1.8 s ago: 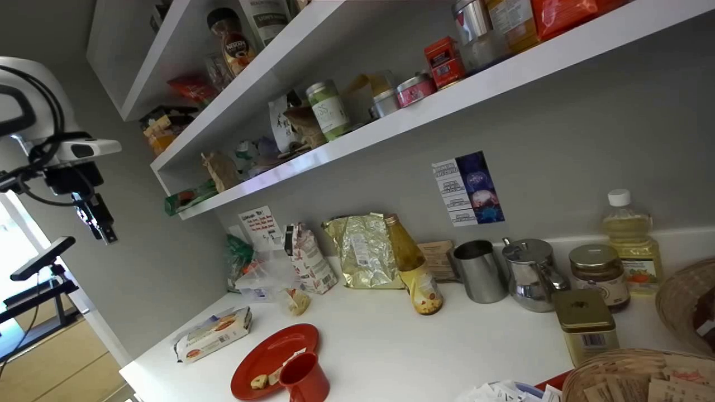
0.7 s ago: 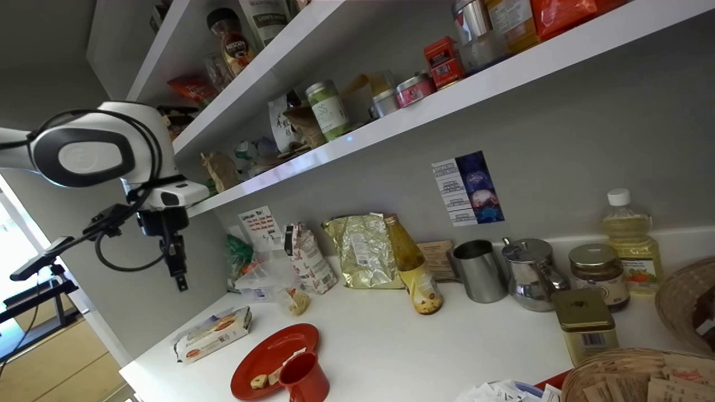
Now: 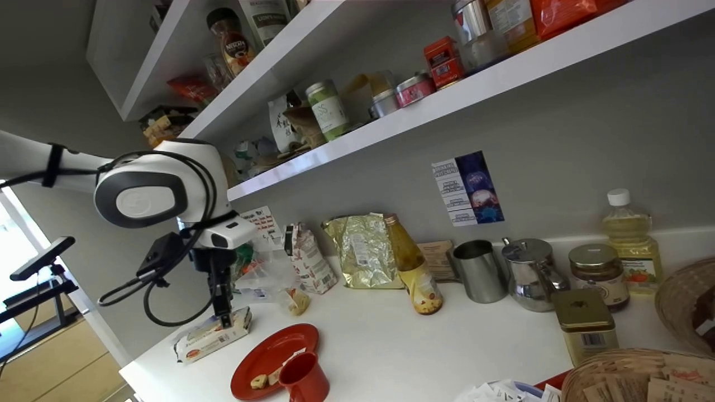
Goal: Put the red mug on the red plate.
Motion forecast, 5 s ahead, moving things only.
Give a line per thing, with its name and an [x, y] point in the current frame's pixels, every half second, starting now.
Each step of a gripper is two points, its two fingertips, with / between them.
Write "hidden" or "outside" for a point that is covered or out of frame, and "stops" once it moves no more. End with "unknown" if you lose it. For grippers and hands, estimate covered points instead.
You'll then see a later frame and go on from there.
red mug: [305, 381] [305, 381] [305, 381] [305, 381] [305, 381] [305, 381] [304, 380] [304, 380] [297, 379] [295, 371] [298, 353]
gripper: [228, 328]/[228, 303] [257, 350]/[257, 322] [277, 379]/[277, 351] [298, 377]/[298, 352] [307, 379]/[306, 353] [308, 395]/[308, 366] outside/[304, 377] outside/[300, 394] [299, 397]/[299, 395] [297, 389]/[297, 387] [305, 367]/[304, 366]

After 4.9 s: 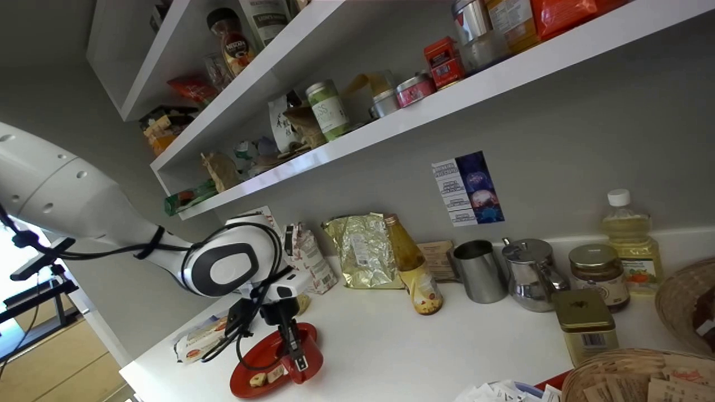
red mug: [299, 357] [288, 324] [263, 308] [256, 314] [253, 324] [258, 331] [265, 337] [270, 339] [270, 339] [265, 341] [262, 344]
gripper: [304, 371]/[304, 370] [295, 338]/[295, 337] [272, 315]/[271, 314] [248, 328]/[248, 328] [257, 334]/[256, 334] [262, 335]/[261, 334] [272, 348]/[271, 347] [278, 351]/[277, 351] [276, 350]/[276, 349] [271, 354]/[270, 353] [266, 357]/[265, 356]

